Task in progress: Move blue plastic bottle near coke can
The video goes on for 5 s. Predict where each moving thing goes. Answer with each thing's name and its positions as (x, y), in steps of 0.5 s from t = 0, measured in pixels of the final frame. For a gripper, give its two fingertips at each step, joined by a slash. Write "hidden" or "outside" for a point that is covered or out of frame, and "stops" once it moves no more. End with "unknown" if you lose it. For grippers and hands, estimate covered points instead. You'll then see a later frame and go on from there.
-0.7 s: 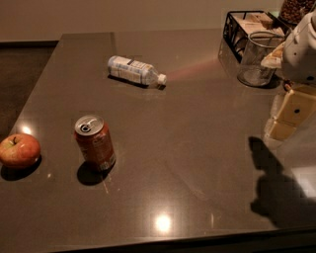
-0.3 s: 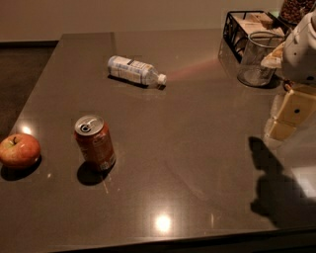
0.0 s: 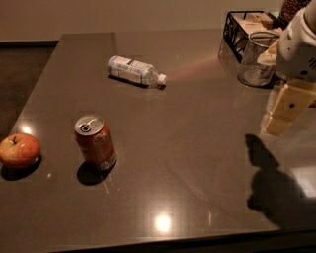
plastic bottle with blue and white label: (136, 72) (136, 72) (136, 72) (136, 72) (136, 72) (136, 71) (136, 71) (136, 71) (136, 69) (139, 72) (143, 84)
robot gripper: (267, 138)/(258, 61) (241, 118)/(239, 53) (211, 102)/(217, 47) (181, 91)/(193, 45) (159, 87)/(174, 47) (143, 85)/(158, 50) (137, 84)/(150, 54) (136, 82)/(146, 63) (140, 79)/(148, 67) (144, 82)/(152, 69) (150, 94)/(159, 81)

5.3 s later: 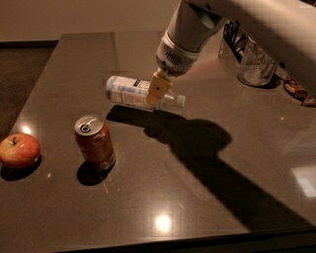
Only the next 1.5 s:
plastic bottle with blue and white label: (143, 94) (144, 107) (143, 119) (142, 123)
robot gripper: (151, 104)/(159, 89) (153, 118)/(161, 102) (153, 131)/(159, 113) (152, 135)/(158, 118)

